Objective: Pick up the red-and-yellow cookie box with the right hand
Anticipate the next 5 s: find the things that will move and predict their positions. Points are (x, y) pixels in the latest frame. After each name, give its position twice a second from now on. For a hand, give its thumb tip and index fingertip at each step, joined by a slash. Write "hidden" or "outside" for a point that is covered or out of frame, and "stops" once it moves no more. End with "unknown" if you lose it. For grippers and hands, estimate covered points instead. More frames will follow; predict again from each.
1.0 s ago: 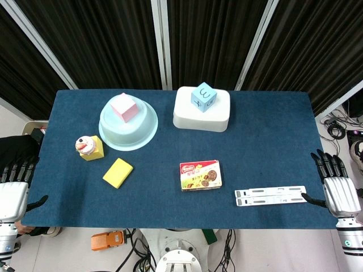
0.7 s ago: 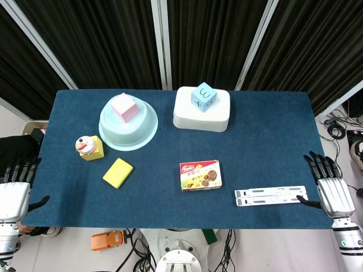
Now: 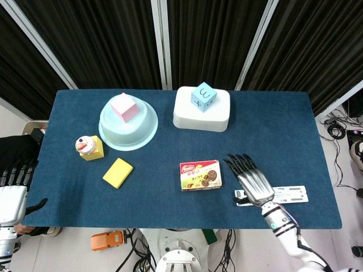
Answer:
red-and-yellow cookie box: (200, 175) (200, 175) (200, 175) (195, 169) (199, 158) (212, 152) (214, 153) (212, 152) stops
left robot hand: (47, 199)/(37, 161) (45, 199)/(35, 162) (45, 199)/(36, 162) (45, 198)/(36, 161) (48, 198)/(40, 161) (51, 197)/(43, 160) (52, 196)/(45, 159) (53, 195)/(47, 157) (54, 195)/(48, 157) (53, 195)/(48, 157) (51, 196)/(45, 158)
right robot hand: (234, 198)/(224, 160) (193, 194)/(183, 158) (189, 189)/(180, 158) (185, 182)/(178, 152) (191, 170)/(189, 139) (208, 164)/(207, 131) (212, 166)/(214, 130) (220, 170)/(220, 131) (222, 171)/(218, 130) (220, 168)/(212, 128) (206, 166)/(199, 131)

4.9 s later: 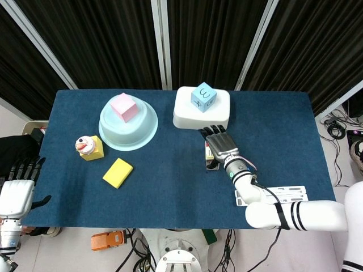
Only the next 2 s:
red-and-yellow cookie box: (212, 151) (207, 152) (203, 151) (201, 152) (201, 156)
right robot hand: (207, 167)/(199, 130) (204, 163)/(201, 136) (206, 160)/(204, 135) (209, 162)/(209, 134) (210, 167)/(210, 136)

